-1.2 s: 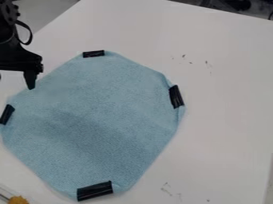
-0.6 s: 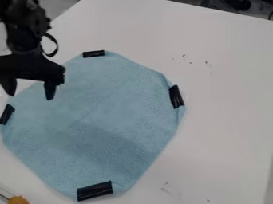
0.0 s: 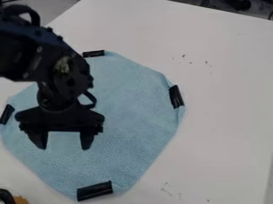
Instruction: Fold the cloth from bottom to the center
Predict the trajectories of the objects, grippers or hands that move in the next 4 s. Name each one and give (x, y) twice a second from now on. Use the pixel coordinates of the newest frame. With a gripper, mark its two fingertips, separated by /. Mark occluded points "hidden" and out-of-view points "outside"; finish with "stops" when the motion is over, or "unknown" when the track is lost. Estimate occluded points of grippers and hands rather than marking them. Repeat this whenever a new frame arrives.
light blue cloth: (92, 123) (92, 123) (92, 123) (92, 123) (92, 122) (93, 117) (93, 106) (93, 101) (93, 98)
black robot gripper: (44, 149)/(85, 149) (65, 183)/(107, 182) (70, 191)/(109, 190) (74, 200)/(112, 197) (77, 197)/(112, 195) (80, 179)/(107, 178) (82, 135)/(97, 134) (90, 111)/(101, 111) (86, 99)/(108, 99)

